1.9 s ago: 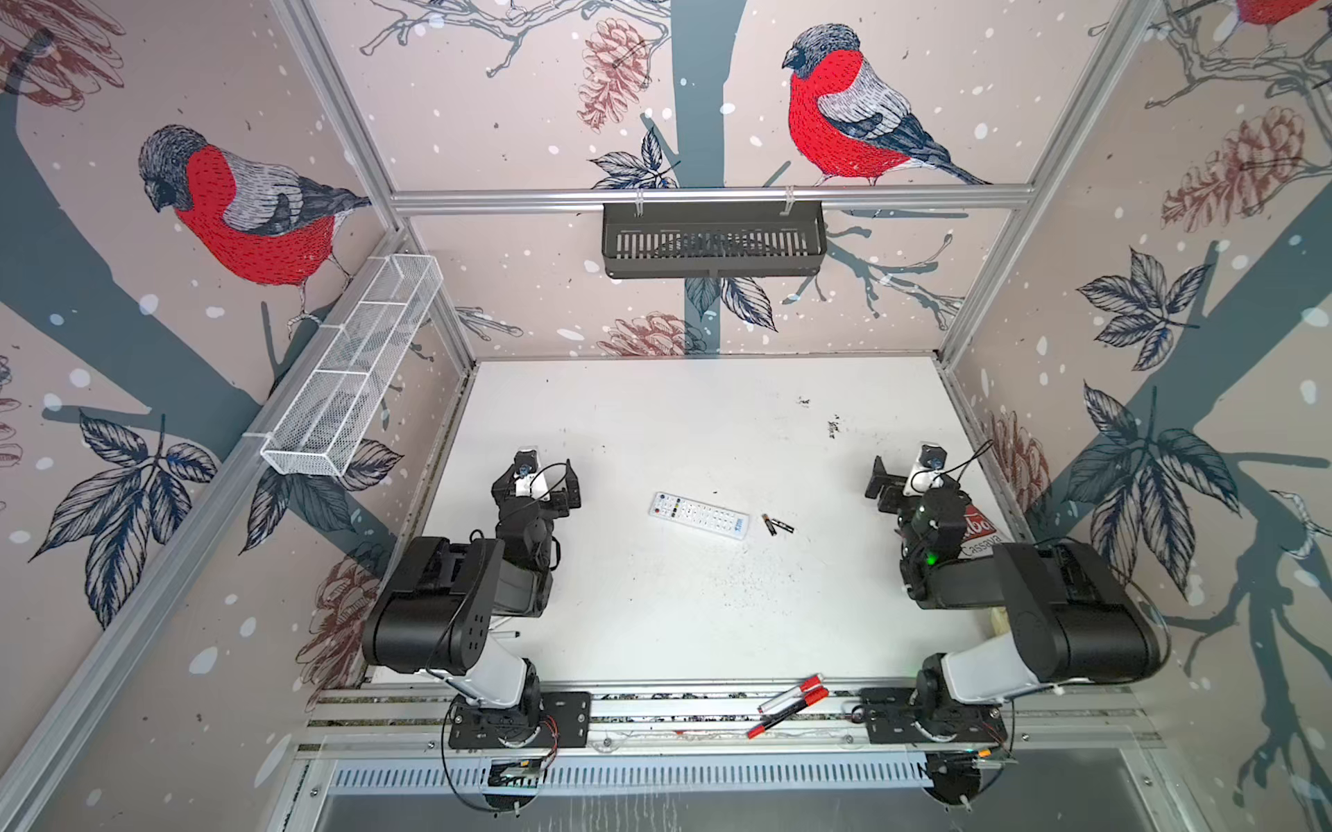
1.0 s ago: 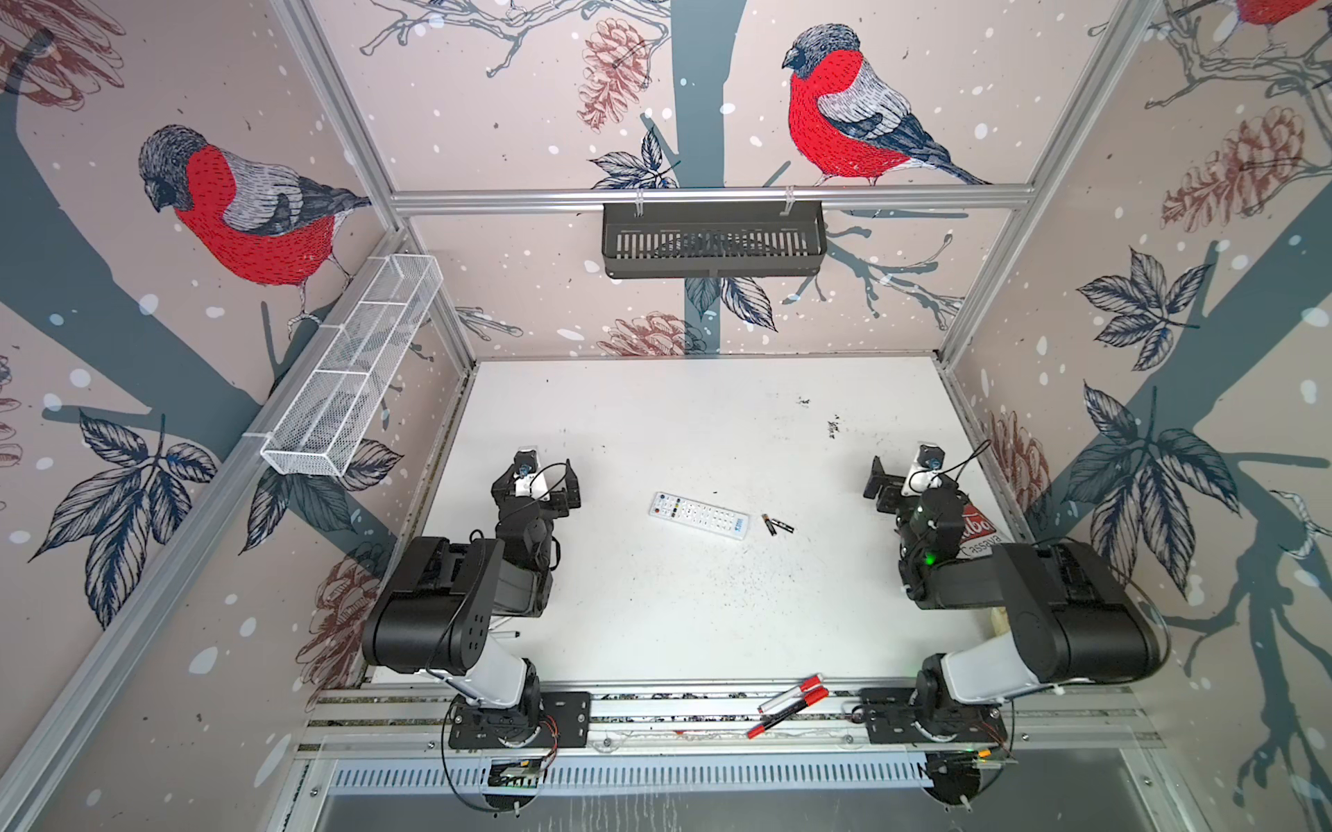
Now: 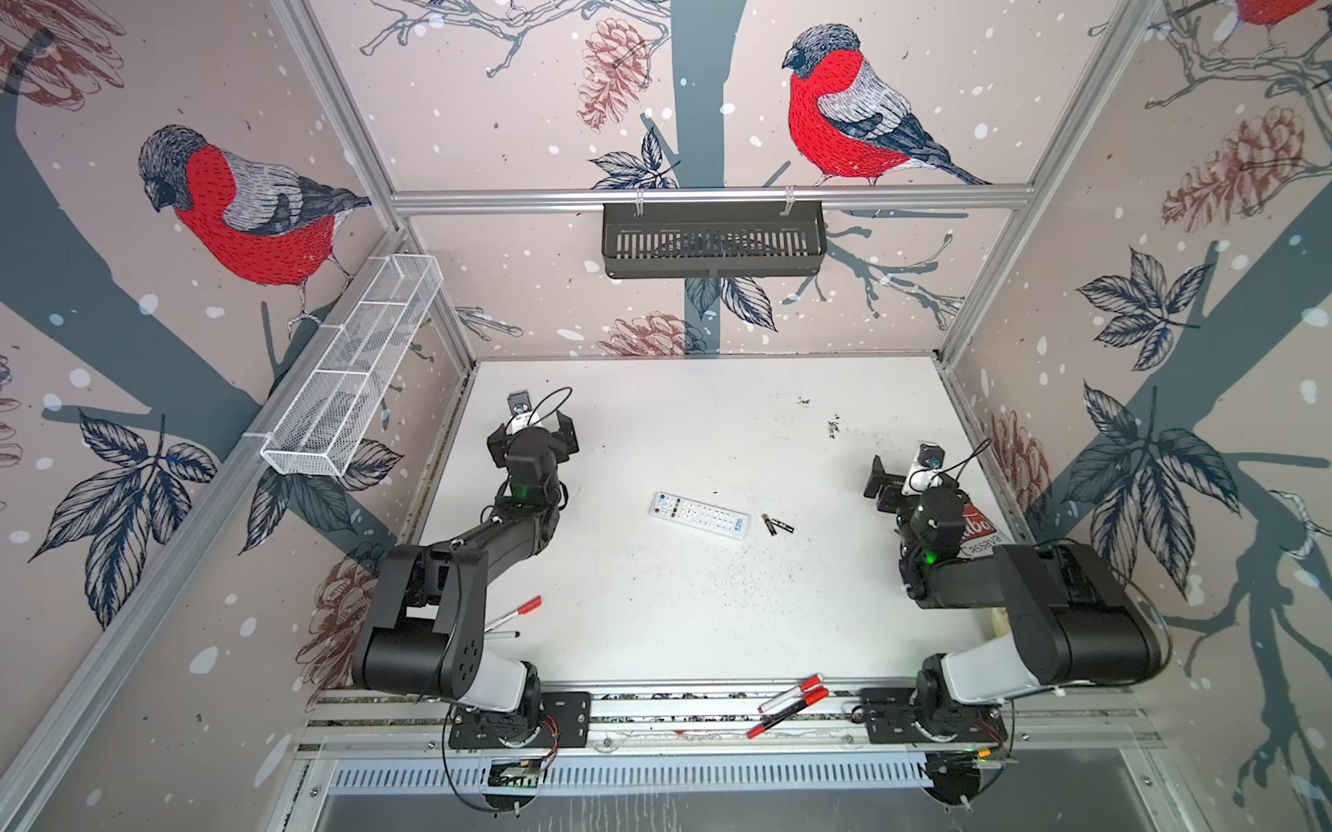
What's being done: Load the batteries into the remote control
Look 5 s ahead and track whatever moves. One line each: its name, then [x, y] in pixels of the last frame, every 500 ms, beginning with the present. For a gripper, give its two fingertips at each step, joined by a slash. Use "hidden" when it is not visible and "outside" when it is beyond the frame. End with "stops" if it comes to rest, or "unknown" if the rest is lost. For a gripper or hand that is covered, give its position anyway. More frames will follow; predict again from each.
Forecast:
white remote control: [699, 516] [699, 516] [699, 516] [699, 516] [700, 517] [695, 510] [693, 498] [695, 488] stops
left gripper: [497, 433]/[566, 418] [561, 446]/[593, 464] [588, 458]/[603, 489] [590, 468]/[602, 501] [594, 476]/[605, 510] [619, 486]/[614, 523] [661, 492]/[636, 540] [692, 488]/[658, 540] [695, 476]/[683, 507] [691, 461]/[700, 472] [683, 452]/[697, 456]
right gripper: [876, 462]/[937, 468] [784, 469]/[829, 464] [737, 493]/[772, 475] [720, 527]/[747, 498] [713, 546]/[733, 514] [707, 539]/[728, 517] [707, 530]/[728, 511] [714, 525]/[728, 506] [716, 530]/[726, 507] [709, 537]/[723, 503] [693, 540]/[715, 498]

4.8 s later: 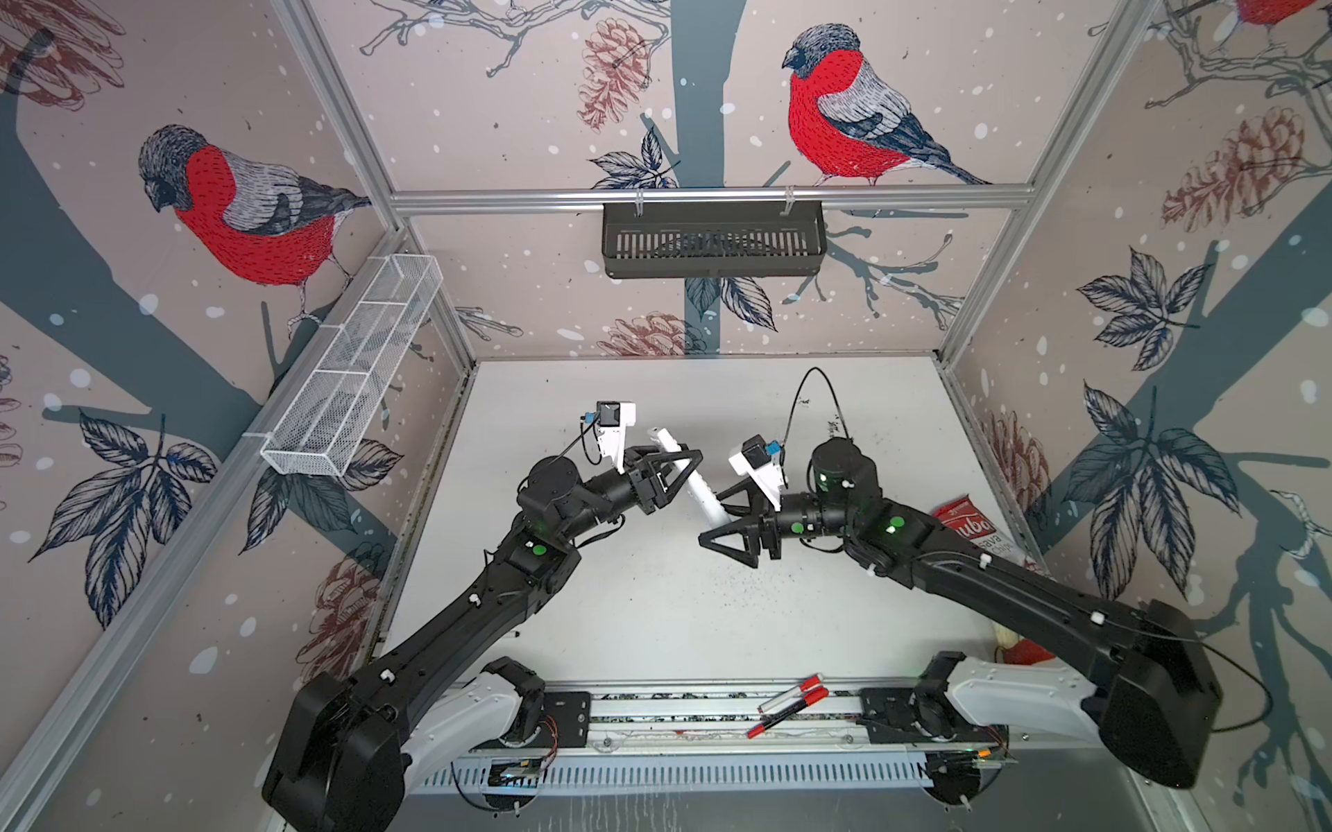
white remote control: [693, 480] [679, 483] [671, 484] [680, 483] [693, 483] [696, 485] [686, 490] [660, 493] [641, 511] [629, 513] [623, 512]
left gripper: [687, 449]/[701, 456] [676, 456]/[691, 456] [671, 460]/[686, 456] [680, 463]/[693, 461] [689, 466]/[701, 467] [683, 460]/[695, 463] [670, 461]/[681, 463] [645, 470]/[656, 470] [622, 490]/[633, 490] [608, 492]/[618, 494] [604, 491]/[612, 493]
right gripper: [699, 541]/[720, 497] [682, 538]/[707, 500] [675, 530]/[701, 500] [691, 518]/[714, 498] [712, 515]/[732, 498] [715, 518]/[735, 501] [709, 518]/[724, 502] [697, 508]/[697, 499] [666, 508]/[668, 502] [645, 515]/[646, 508] [634, 515]/[636, 509]

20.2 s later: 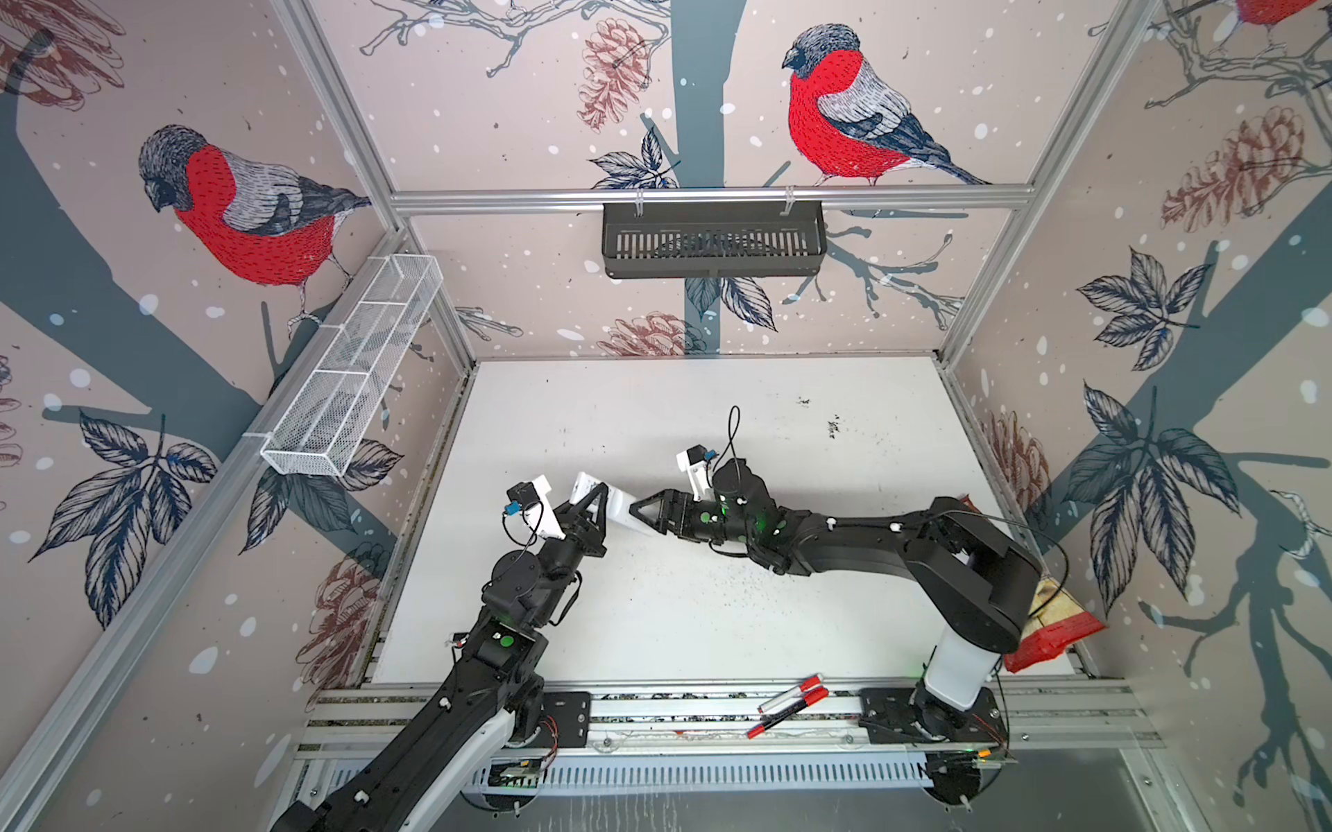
right gripper: [629, 512]/[631, 505] [631, 514]/[633, 508] [635, 516]/[637, 510] [639, 516]/[641, 510] [641, 515]/[643, 508] [638, 517]/[640, 511] [644, 537]/[654, 520] [654, 548]/[669, 525] [645, 510]/[649, 504] [642, 514]/[644, 508] [637, 516]/[639, 510]

